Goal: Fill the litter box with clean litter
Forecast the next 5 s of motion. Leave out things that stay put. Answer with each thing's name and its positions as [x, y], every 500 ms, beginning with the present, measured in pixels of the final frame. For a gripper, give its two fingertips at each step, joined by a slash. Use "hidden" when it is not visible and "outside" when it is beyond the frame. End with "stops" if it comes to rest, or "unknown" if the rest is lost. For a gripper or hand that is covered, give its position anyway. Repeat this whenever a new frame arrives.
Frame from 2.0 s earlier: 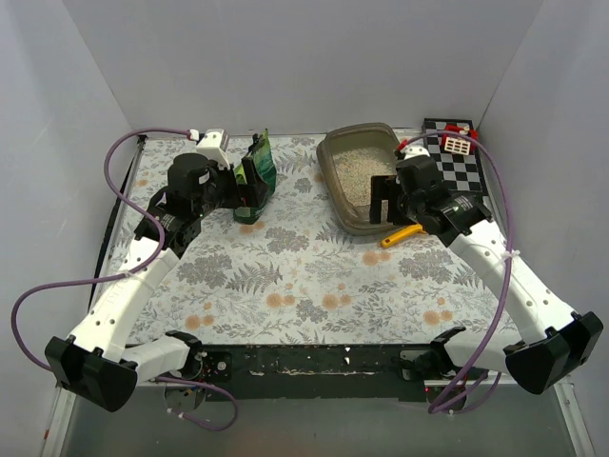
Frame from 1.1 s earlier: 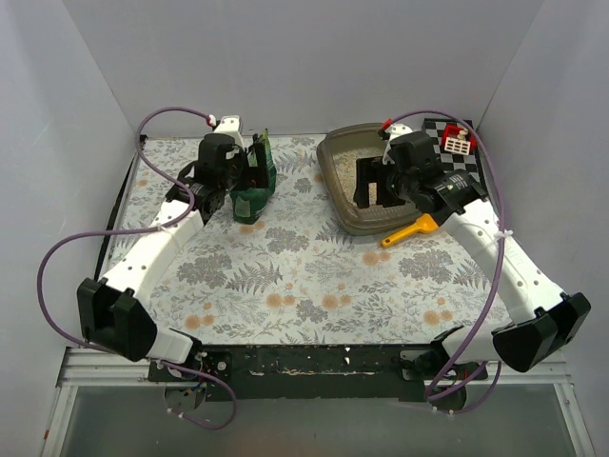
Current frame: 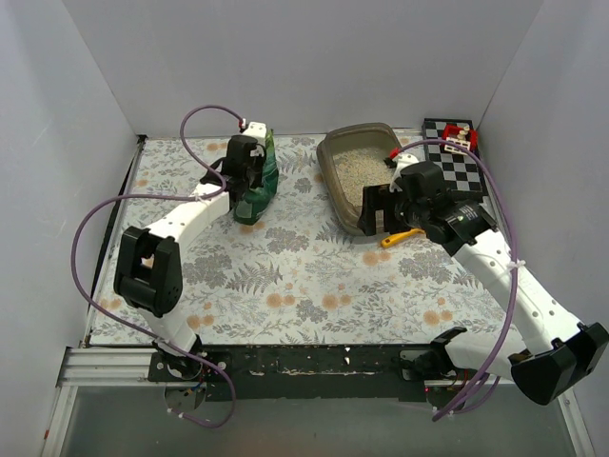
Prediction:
green litter bag: [256, 183] [292, 249] [302, 282] stops
black bag clip: hidden [312, 211] [322, 261] [320, 261] [319, 261] [319, 262] [331, 243] [383, 254] [394, 296] [399, 298] [400, 298]
robot's left gripper: [254, 174]/[256, 174] [285, 225]/[286, 226] [296, 263]/[296, 265] [300, 232]/[305, 267] [274, 204]/[299, 233] [264, 211]/[293, 232] [259, 212]/[290, 232] [252, 215]/[285, 226] [244, 229]/[280, 224] [239, 243]/[270, 226] [255, 265]/[280, 242]
robot's right gripper: [359, 223]/[391, 218] [369, 216]/[400, 200] [356, 263]/[364, 229] [338, 273]/[338, 238] [328, 281]/[327, 248] [320, 267]/[320, 259] [337, 243]/[337, 243] [389, 247]/[389, 247] [398, 294]/[398, 294] [389, 287]/[407, 290] [389, 277]/[406, 280]

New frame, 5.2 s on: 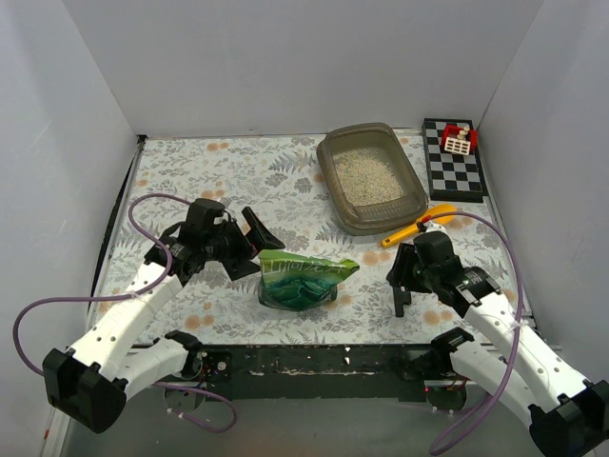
green litter bag: [302, 281] [302, 278] [305, 267] [305, 264] [306, 265] [306, 267] [310, 269] [313, 272] [314, 276] stops
robot's left gripper: [259, 268]/[283, 244] [268, 256]/[286, 237] [280, 243]/[282, 242] [279, 235]/[280, 235] [279, 246]/[279, 247] [281, 249]/[281, 250] [276, 215]/[286, 234] [297, 209]/[307, 234] [317, 233]/[326, 258] [306, 256]/[316, 279] [311, 260]/[313, 262]
robot's right gripper: [389, 276]/[406, 280] [388, 278]/[406, 281] [386, 278]/[403, 280] [357, 242]/[375, 234] [330, 249]/[335, 227] [309, 261]/[307, 244] [310, 254]/[310, 254] [317, 264]/[317, 264] [318, 266]/[318, 266] [322, 271]/[322, 271] [326, 268]/[329, 250]

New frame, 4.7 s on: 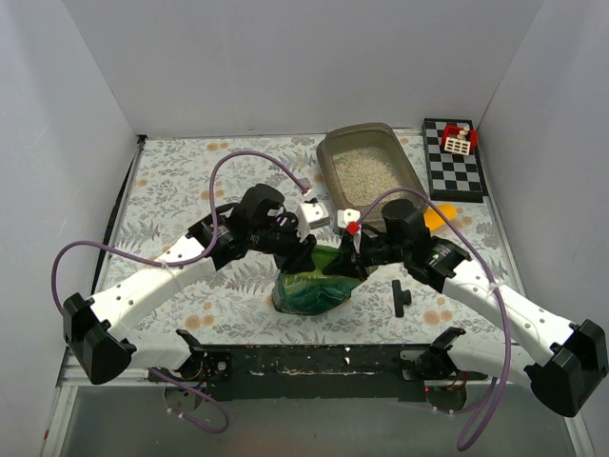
green litter bag: [315, 280] [312, 280] [309, 292] [308, 297] [308, 297] [308, 297] [306, 297] [305, 290] [310, 281] stops
robot's left gripper: [311, 260]/[315, 268] [308, 259]/[309, 262] [293, 270]/[294, 274] [287, 276]/[288, 280] [287, 277]/[288, 281] [289, 275]/[290, 278] [290, 273]/[291, 277] [294, 267]/[294, 271] [304, 252]/[304, 256] [305, 257]/[306, 260] [306, 258]/[307, 262]
robot's right gripper: [323, 270]/[323, 270] [338, 264]/[344, 239] [353, 270]/[358, 239] [338, 273]/[339, 242] [335, 267]/[334, 236] [333, 276]/[331, 248] [333, 284]/[329, 259] [325, 263]/[325, 263] [333, 234]/[333, 234] [345, 236]/[355, 225] [360, 229]/[360, 229]

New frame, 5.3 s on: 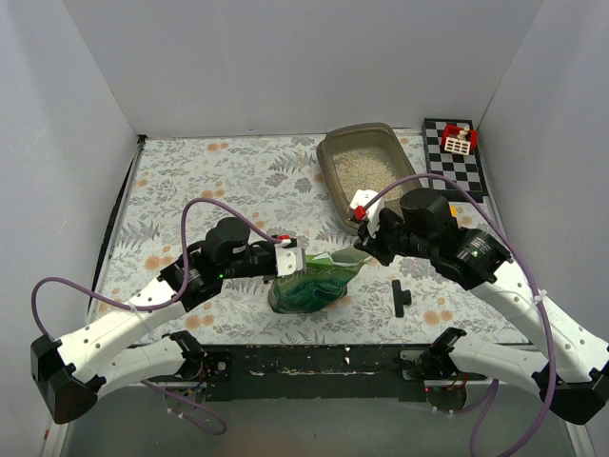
green litter bag: [313, 282] [311, 282] [308, 281] [303, 281] [297, 280] [292, 275] stops
robot's left gripper: [306, 258]/[307, 262] [307, 258]/[308, 262] [306, 258]/[306, 262] [303, 259]/[303, 263] [293, 244]/[294, 248] [287, 245]/[288, 249] [289, 242]/[290, 248] [292, 241]/[293, 247] [291, 237]/[294, 251] [285, 231]/[290, 248] [283, 218]/[289, 238]
robot's right gripper: [354, 244]/[354, 244] [341, 260]/[341, 260] [322, 269]/[323, 261] [319, 277]/[319, 260] [301, 276]/[305, 258] [300, 270]/[310, 251] [362, 227]/[395, 218] [400, 246]/[424, 257] [405, 236]/[423, 252] [396, 236]/[413, 251] [397, 231]/[406, 239]

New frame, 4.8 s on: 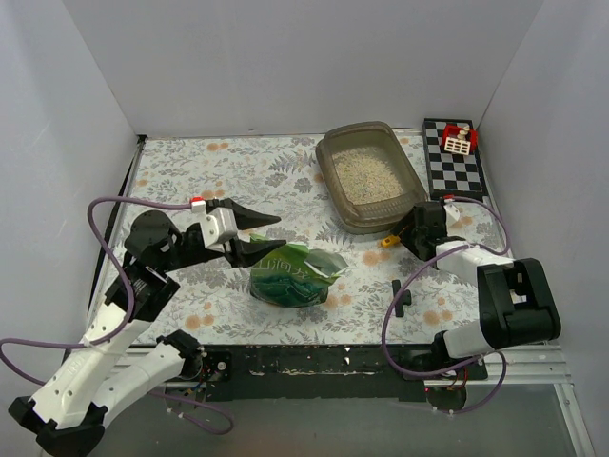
yellow scoop: [419, 224] [421, 225] [441, 199] [395, 186] [374, 192] [363, 200] [356, 204] [347, 206] [323, 197] [284, 167] [287, 169]
robot's left gripper: [281, 219]/[287, 239] [283, 220]/[289, 240] [296, 211]/[301, 223] [326, 151]/[334, 157] [328, 162]/[335, 163] [327, 172]/[334, 172] [327, 176]/[333, 176] [328, 185]/[330, 185] [293, 179]/[296, 180] [250, 163]/[251, 162] [254, 166]/[255, 165]
robot's right gripper: [395, 229]/[411, 244] [403, 238]/[404, 239] [429, 227]/[434, 230] [399, 216]/[405, 213] [383, 229]/[388, 224] [382, 232]/[387, 227] [378, 236]/[383, 230] [368, 237]/[372, 231] [361, 226]/[382, 210] [362, 150]/[387, 150] [344, 171]/[354, 174]

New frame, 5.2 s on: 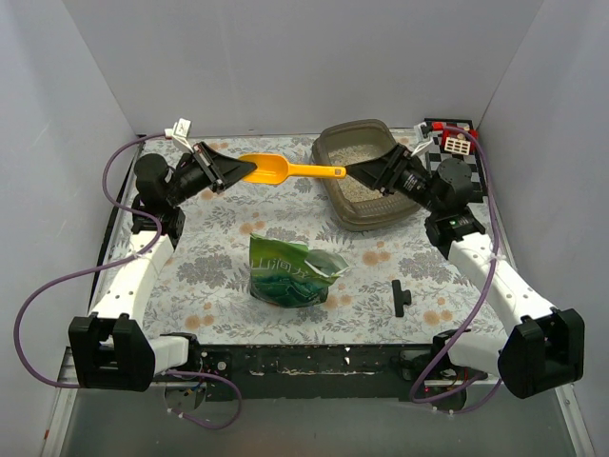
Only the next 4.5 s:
yellow scoop: [288, 169] [289, 171] [289, 171] [289, 172] [289, 172] [289, 172] [295, 172] [328, 175] [360, 209] [367, 231]
robot's left gripper: [255, 165]/[255, 164] [255, 168]/[256, 167] [255, 167]/[256, 166] [255, 167]/[256, 166] [256, 169]/[256, 168] [256, 169]/[256, 167] [256, 171]/[257, 167] [260, 185]/[265, 186] [269, 217]/[276, 235] [272, 226]/[280, 249]
robot's right gripper: [345, 167]/[354, 170] [343, 164]/[349, 166] [320, 171]/[325, 172] [316, 170]/[320, 170] [317, 167]/[320, 167] [313, 169]/[316, 169] [313, 169]/[315, 169] [354, 167]/[357, 166] [381, 206]/[386, 204] [384, 229]/[389, 227]

